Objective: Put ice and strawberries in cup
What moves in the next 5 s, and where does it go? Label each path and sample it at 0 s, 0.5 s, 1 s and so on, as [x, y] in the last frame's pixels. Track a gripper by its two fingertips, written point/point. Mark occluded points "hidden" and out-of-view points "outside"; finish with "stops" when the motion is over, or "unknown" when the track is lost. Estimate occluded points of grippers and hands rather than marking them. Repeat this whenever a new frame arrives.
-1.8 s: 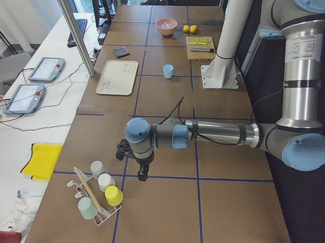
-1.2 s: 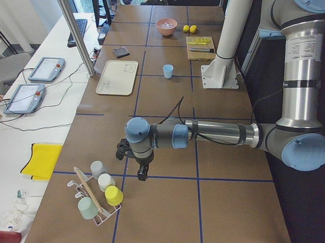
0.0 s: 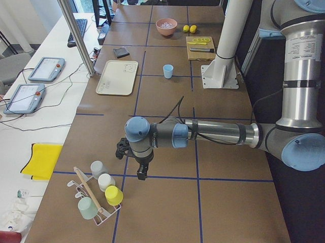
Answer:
clear ice cube: [164, 26] [164, 26] [164, 26] [164, 26] [164, 26] [164, 26] [164, 26] [163, 26] [159, 23] [155, 22] [159, 34]
robot's right gripper: [168, 2]/outside [165, 10]/[160, 6] [165, 19]/[160, 15] [165, 23]/[161, 19] [165, 26]/[161, 21] [166, 28]/[162, 23] [165, 28]/[162, 25] [164, 27]/[162, 26] [161, 22]/[160, 20] [155, 21]/[155, 20] [154, 32]/[153, 31]

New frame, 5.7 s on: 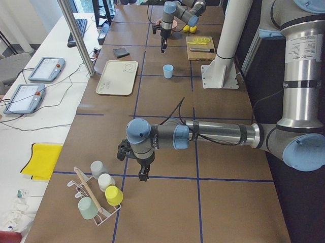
clear ice cube: [163, 52] [165, 60] [167, 67] hidden hidden hidden hidden hidden hidden hidden hidden
robot's right gripper: [163, 52]/[162, 51] [167, 65]/[166, 63] [167, 68]/[166, 65] [168, 68]/[167, 62] [166, 60]/[165, 54] [162, 42]/[159, 37] [162, 26]/[157, 21] [164, 18]/[160, 13] [166, 17]/[160, 13] [167, 18]/[160, 15] [167, 23]/[161, 20]

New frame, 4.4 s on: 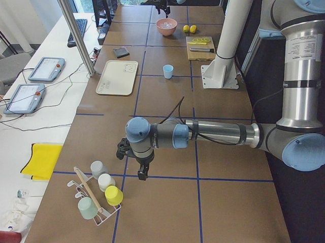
clear ice cube: [168, 26] [168, 26] [168, 26] [168, 26] [168, 26] [168, 26] [168, 26] [166, 24] [163, 23] [161, 28] [158, 33]
robot's right gripper: [167, 18]/[160, 15] [167, 23]/[161, 20] [169, 26]/[163, 23] [170, 27]/[164, 25] [171, 27]/[165, 25] [171, 27]/[166, 25] [170, 27]/[168, 27] [169, 26]/[167, 25] [164, 22]/[163, 21] [158, 23]/[158, 22] [159, 34]/[159, 33]

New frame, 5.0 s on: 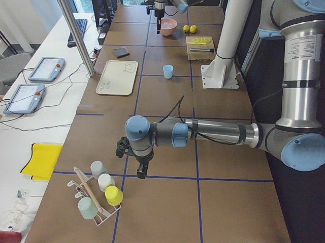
clear ice cube: [158, 33] [165, 48] [167, 59] [167, 65] [168, 67] hidden hidden hidden hidden hidden hidden
robot's right gripper: [159, 34]/[158, 32] [165, 48]/[165, 47] [167, 61]/[167, 59] [168, 66]/[168, 64] [168, 67]/[168, 61] [167, 61]/[166, 54] [163, 44]/[160, 38] [161, 30]/[157, 25] [165, 21]/[160, 16] [166, 22]/[162, 17] [166, 22]/[163, 18]

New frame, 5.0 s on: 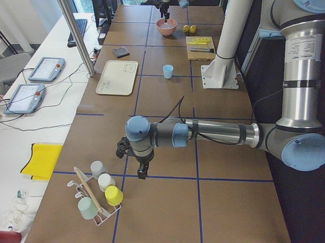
clear ice cube: [166, 24] [166, 24] [166, 24] [166, 24] [166, 23] [164, 23] [160, 23] [159, 27] [161, 35] [164, 43] [166, 51]
robot's left gripper: [145, 175]/[150, 158] [145, 175]/[150, 158] [145, 175]/[150, 158] [145, 175]/[150, 158] [145, 175]/[150, 157] [145, 175]/[151, 157] [145, 174]/[150, 157] [144, 173]/[150, 156] [143, 169]/[149, 151] stops
robot's right gripper: [166, 22]/[163, 18] [167, 24]/[164, 20] [168, 25]/[164, 21] [168, 25]/[166, 22] [167, 24]/[166, 23] [165, 22]/[165, 21] [159, 22]/[159, 21] [158, 26]/[158, 25] [159, 31]/[158, 30] [164, 41]/[163, 40] [166, 51]/[166, 49]

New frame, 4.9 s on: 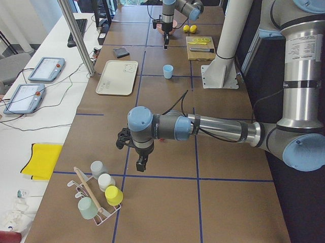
clear ice cube: [166, 49] [166, 58] [168, 63] hidden hidden hidden hidden hidden hidden hidden hidden
robot's left gripper: [144, 168]/[150, 151] [144, 169]/[150, 151] [144, 169]/[150, 151] [144, 169]/[150, 151] [144, 168]/[150, 151] [143, 166]/[149, 149] [143, 166]/[149, 149] [142, 165]/[148, 148] [136, 159]/[143, 143] [134, 158]/[141, 142] [137, 151]/[142, 134]
robot's right gripper: [166, 48]/[165, 47] [166, 58]/[166, 56] [169, 64]/[169, 62] [170, 65]/[170, 63] [170, 65]/[169, 59] [160, 55]/[159, 48] [149, 37]/[147, 31] [149, 17]/[145, 12] [159, 5]/[157, 0] [168, 0]/outside outside

